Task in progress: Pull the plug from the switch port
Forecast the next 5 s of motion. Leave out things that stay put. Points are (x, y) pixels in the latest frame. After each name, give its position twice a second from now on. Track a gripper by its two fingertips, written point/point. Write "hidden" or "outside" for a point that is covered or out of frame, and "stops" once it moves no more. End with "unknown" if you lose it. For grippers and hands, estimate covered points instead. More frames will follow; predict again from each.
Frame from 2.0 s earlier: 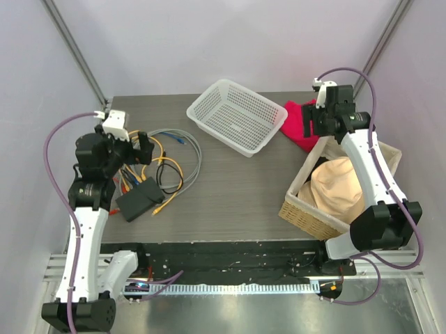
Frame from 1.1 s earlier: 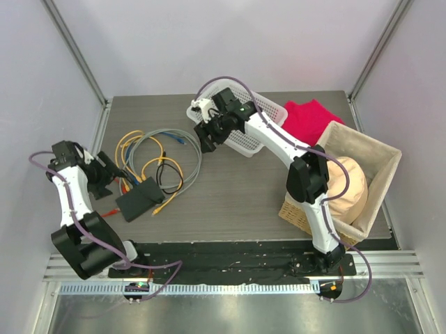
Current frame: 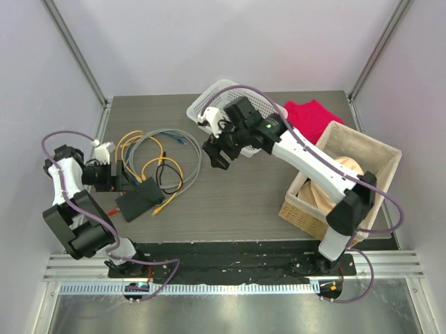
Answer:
black network switch: (140, 199) (140, 199) (140, 199) (141, 199) (148, 199) (171, 199) (182, 199) (183, 200) (205, 199) (216, 196) (216, 196)
yellow ethernet cable: (163, 182) (163, 182) (163, 182) (164, 182) (169, 180) (186, 177) (193, 176) (195, 176) (209, 171) stops
yellow ethernet cable: (140, 156) (140, 156) (140, 156) (141, 156) (145, 156) (155, 159) (160, 161) (160, 161) (174, 167) (176, 170) (176, 170)
yellow ethernet cable: (125, 157) (125, 157) (125, 157) (126, 157) (130, 158) (143, 164) (148, 167) (148, 167) (160, 176) (164, 181) (164, 181)
red ethernet cable: (102, 196) (102, 196) (102, 196) (102, 196) (107, 198) (128, 207) (138, 212) (139, 212) (166, 221) (182, 224) (182, 224)
coiled grey cable: (163, 160) (163, 160) (163, 160) (164, 160) (168, 159) (180, 159) (185, 159) (185, 159) (194, 161) stops
blue ethernet cable: (148, 151) (148, 151) (148, 151) (149, 151) (152, 152) (162, 155) (166, 157) (166, 157) (173, 162) (175, 166) (175, 166)
thin black cable: (159, 177) (159, 177) (159, 177) (160, 177) (167, 176) (185, 174) (193, 173) (194, 173) (207, 169) (211, 166) (211, 166)
robot's left gripper: (120, 189)/(134, 189) (115, 167)/(126, 169) (113, 186)/(113, 186) (109, 192)/(109, 192) (131, 195)/(131, 195) (164, 197)/(165, 197) (154, 195)/(158, 196) (157, 210)/(157, 210) (192, 211)/(192, 212) (188, 165)/(194, 174) (175, 141)/(184, 140)
robot's right gripper: (212, 166)/(221, 150) (219, 172)/(228, 159) (216, 174)/(216, 174) (215, 179)/(215, 179) (220, 184)/(220, 184) (233, 189)/(233, 189) (238, 187)/(238, 187) (239, 189)/(239, 189) (243, 188)/(243, 188) (248, 175)/(248, 175) (220, 143)/(225, 136)

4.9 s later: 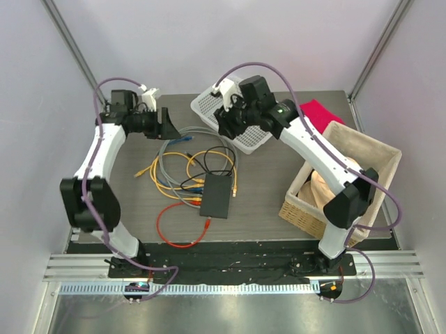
black network switch: (216, 196) (216, 196) (216, 196) (220, 198) (221, 198) (222, 198) (223, 198) (231, 200) (235, 201) stops
yellow ethernet cable: (212, 170) (212, 170) (212, 170) (215, 170) (215, 170) (215, 170) (216, 171) (220, 174) (223, 176) (220, 176) (219, 176)
yellow ethernet cable: (176, 170) (176, 170) (176, 170) (179, 172) (180, 173) (180, 174) (181, 176) (184, 189) (185, 196) stops
yellow ethernet cable: (164, 181) (164, 181) (164, 181) (166, 183) (167, 184) (168, 184) (168, 186) (174, 197) (177, 207) stops
red ethernet cable: (182, 224) (182, 224) (182, 224) (186, 227) (188, 228) (189, 228) (191, 230) (206, 238) (217, 241) stops
coiled grey cable: (197, 163) (197, 163) (197, 163) (199, 165) (199, 166) (199, 166) (199, 167) (194, 176) (192, 180) stops
blue ethernet cable: (175, 166) (175, 166) (175, 166) (177, 168) (178, 169) (178, 169) (178, 171) (179, 181) (179, 189) stops
thin black cable: (211, 166) (211, 166) (211, 166) (214, 167) (214, 167) (214, 167) (214, 167) (215, 171) stops
robot's left gripper: (171, 135)/(181, 136) (181, 155)/(185, 154) (183, 184)/(184, 184) (198, 191)/(199, 191) (199, 185)/(202, 186) (191, 162)/(199, 165) (181, 187)/(188, 188) (199, 198)/(204, 200) (197, 197)/(203, 200) (204, 185)/(212, 186) (207, 187)/(214, 188)
robot's right gripper: (219, 133)/(225, 126) (248, 186)/(248, 186) (250, 203)/(250, 203) (253, 191)/(253, 191) (257, 189)/(257, 189) (251, 199)/(259, 194) (234, 197)/(244, 194) (231, 193)/(241, 190) (244, 184)/(252, 179) (242, 200)/(242, 200) (238, 198)/(238, 198)

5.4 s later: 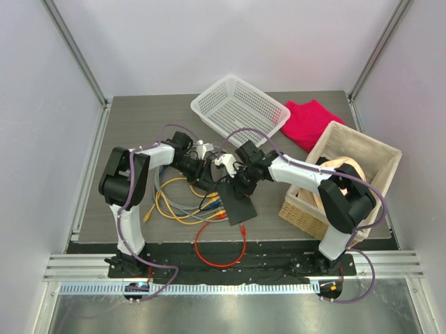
yellow ethernet cable: (219, 176) (219, 176) (219, 176) (219, 176) (218, 176) (213, 178) (203, 170) (163, 139) (140, 140) (142, 140) (141, 131)
robot's left gripper: (210, 191)/(216, 190) (213, 193)/(218, 193) (215, 195)/(218, 194) (218, 192)/(218, 192) (218, 192)/(218, 192) (215, 198)/(215, 198) (206, 189)/(206, 189) (178, 124)/(178, 124) (151, 136)/(151, 136) (149, 119)/(150, 119) (147, 96)/(147, 96)

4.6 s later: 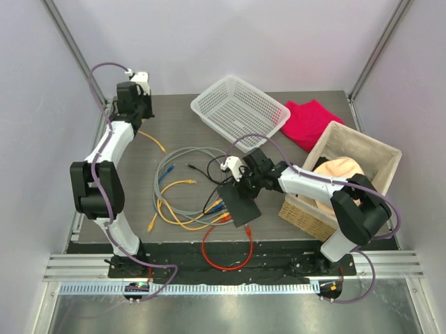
robot's left gripper: (149, 107)/(149, 107) (147, 114)/(148, 114) (144, 133)/(156, 131) (193, 161)/(201, 161) (206, 181)/(210, 182) (207, 200)/(211, 201) (199, 200)/(203, 203) (201, 201)/(205, 203) (211, 205)/(213, 206) (209, 205)/(212, 206) (213, 196)/(215, 197)
robot's right gripper: (241, 196)/(241, 196) (241, 195)/(241, 195) (241, 195)/(241, 195) (241, 195)/(241, 195) (243, 196)/(243, 196) (244, 196)/(244, 196) (250, 200)/(250, 200) (251, 201)/(251, 201) (253, 200)/(253, 200) (253, 200)/(253, 200) (257, 201)/(257, 201)

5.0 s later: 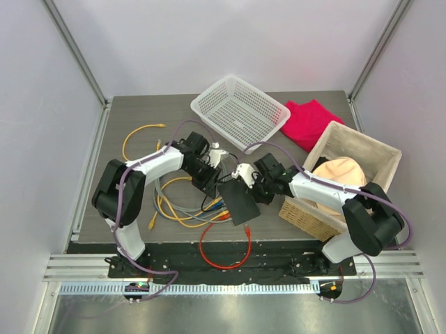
yellow ethernet cable: (185, 199) (185, 199) (186, 200) (186, 200) (186, 200) (186, 200) (186, 200) (186, 200) (186, 200) (183, 201) (174, 195)
robot's left gripper: (213, 196)/(215, 197) (217, 197)/(219, 199) (219, 200)/(219, 200) (218, 197)/(218, 197) (199, 197)/(201, 199) (177, 212)/(179, 215) (173, 211)/(174, 215) (173, 214)/(175, 219) (179, 217)/(181, 221) (179, 220)/(180, 221) (180, 187)/(180, 187)
robot's right gripper: (257, 201)/(257, 201) (263, 206)/(263, 206) (262, 207)/(262, 207) (247, 196)/(247, 196) (247, 204)/(247, 204) (247, 203)/(247, 203) stops

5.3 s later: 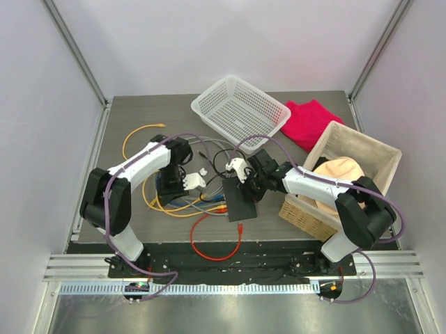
yellow ethernet cable: (169, 191) (170, 191) (171, 191) (172, 191) (172, 191) (172, 191) (171, 191) (144, 180) (136, 146) (136, 130) (139, 123)
yellow ethernet cable: (181, 205) (181, 201) (181, 201) (181, 201) (181, 201) (181, 201) (181, 201) (182, 199) stops
robot's left gripper: (163, 202)/(163, 206) (151, 167)/(161, 174) (144, 190)/(156, 186) (147, 189)/(150, 188) (131, 180)/(139, 181) (148, 199)/(154, 198) (150, 191)/(150, 191) (120, 171)/(120, 171) (112, 121)/(113, 121) (121, 134)/(121, 134) (123, 133)/(123, 132)

